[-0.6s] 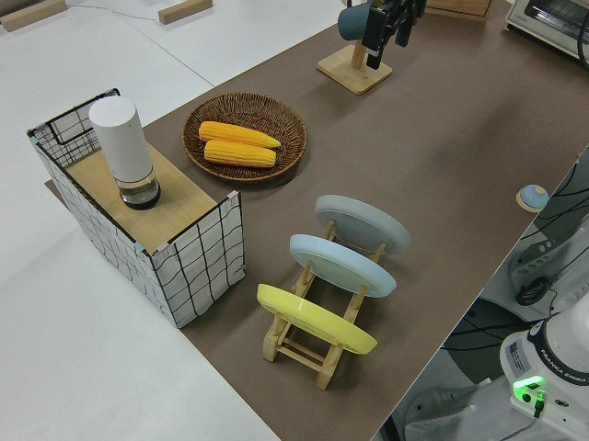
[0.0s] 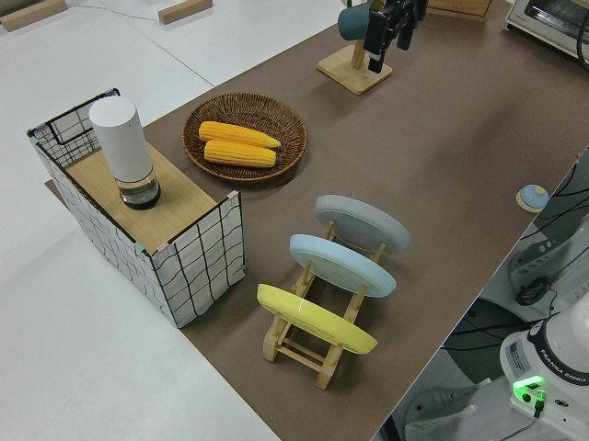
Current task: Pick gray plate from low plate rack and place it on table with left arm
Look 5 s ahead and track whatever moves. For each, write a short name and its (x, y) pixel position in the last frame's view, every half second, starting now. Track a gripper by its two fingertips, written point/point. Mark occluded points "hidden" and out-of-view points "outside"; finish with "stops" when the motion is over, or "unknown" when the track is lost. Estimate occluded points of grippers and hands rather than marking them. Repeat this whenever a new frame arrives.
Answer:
gray plate: (363, 225) (363, 225) (363, 225) (363, 225) (363, 225) (363, 224) (364, 222) (364, 221) (367, 211) (373, 188) (382, 165)
black robot gripper: (375, 70)/(403, 48) (361, 98)/(389, 78) (347, 127)/(375, 108) (335, 179)/(363, 155) (335, 218)/(362, 193) (343, 229)/(362, 208) (351, 225)/(360, 211) (354, 221)/(359, 212) (358, 209)/(361, 203) (365, 184)/(368, 178) (375, 160)/(377, 154)

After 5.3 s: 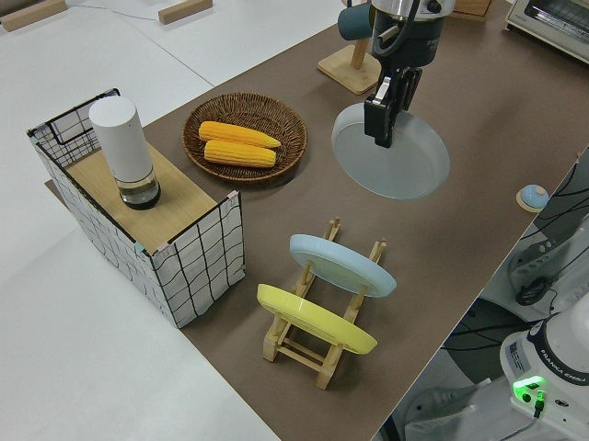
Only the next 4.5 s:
gray plate: (390, 151) (418, 110) (418, 116) (416, 125) (409, 142) (403, 158) (397, 168) (392, 173) stops
black robot gripper: (384, 145)/(387, 139) (412, 106)/(414, 100) (413, 112)/(415, 107) (411, 121)/(413, 116) (408, 131)/(415, 118) (405, 140)/(416, 121) (401, 130)/(415, 107) (396, 110)/(413, 86) (394, 85)/(413, 60) (395, 70)/(414, 44)

